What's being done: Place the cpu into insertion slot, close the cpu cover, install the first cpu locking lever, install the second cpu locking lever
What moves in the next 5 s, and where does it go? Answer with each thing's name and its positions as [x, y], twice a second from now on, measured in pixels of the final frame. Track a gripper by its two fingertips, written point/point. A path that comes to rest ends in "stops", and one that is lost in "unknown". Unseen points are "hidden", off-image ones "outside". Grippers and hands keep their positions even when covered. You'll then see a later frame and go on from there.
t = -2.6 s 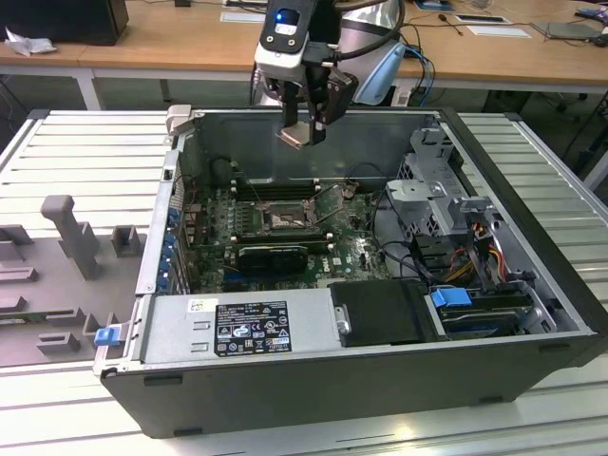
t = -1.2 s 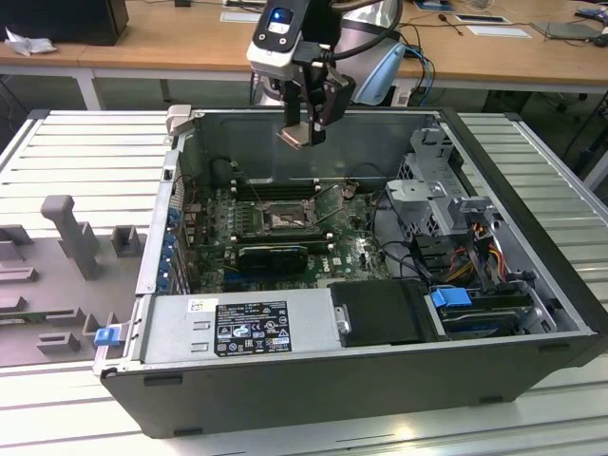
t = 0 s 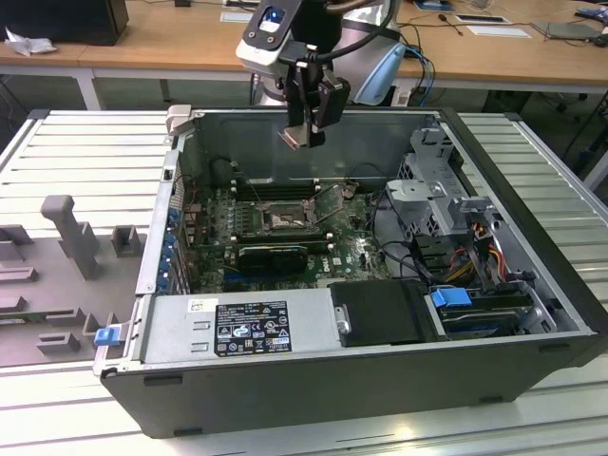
gripper: [313, 157]/[296, 139] [313, 158]/[296, 140] [313, 161]/[298, 142] [312, 162]/[299, 143] [312, 164]/[299, 145] [312, 165]/[299, 146] stops

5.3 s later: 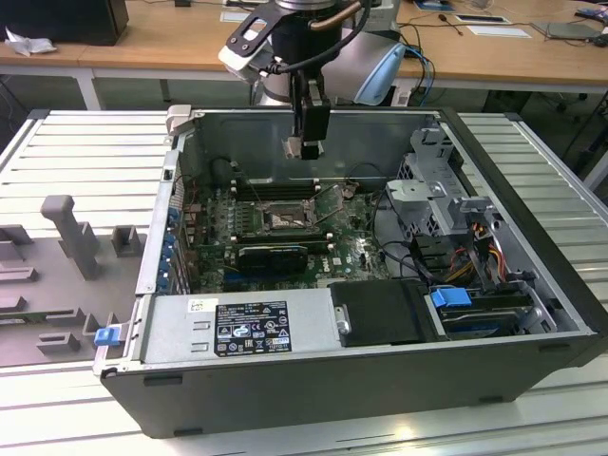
square CPU chip: [303, 148] [303, 153] [302, 158] [302, 163] [301, 166] [300, 172] [298, 178] [295, 185] [292, 188] [289, 196] [287, 204]
gripper: [309, 170]/[302, 150] [308, 175]/[302, 155] [308, 179]/[302, 159] [307, 185]/[301, 164] [306, 189]/[300, 169] [305, 194]/[299, 174] [304, 200]/[298, 180] [300, 206]/[295, 187] [297, 210]/[292, 190] [294, 216]/[290, 196] [291, 223]/[287, 204]

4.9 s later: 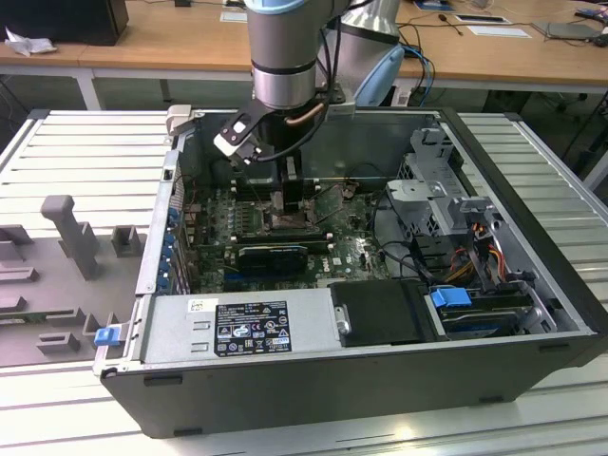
square CPU chip: [287, 202] [286, 208] [286, 212] stops
gripper: [292, 222]/[288, 202] [290, 227]/[286, 208] [289, 234]/[286, 215] [290, 235]/[287, 215] [290, 236]/[287, 217] [290, 238]/[287, 218] [290, 238]/[287, 218] [290, 238]/[287, 215] [290, 232]/[288, 217] [289, 224]/[289, 223] [289, 221]/[289, 221]

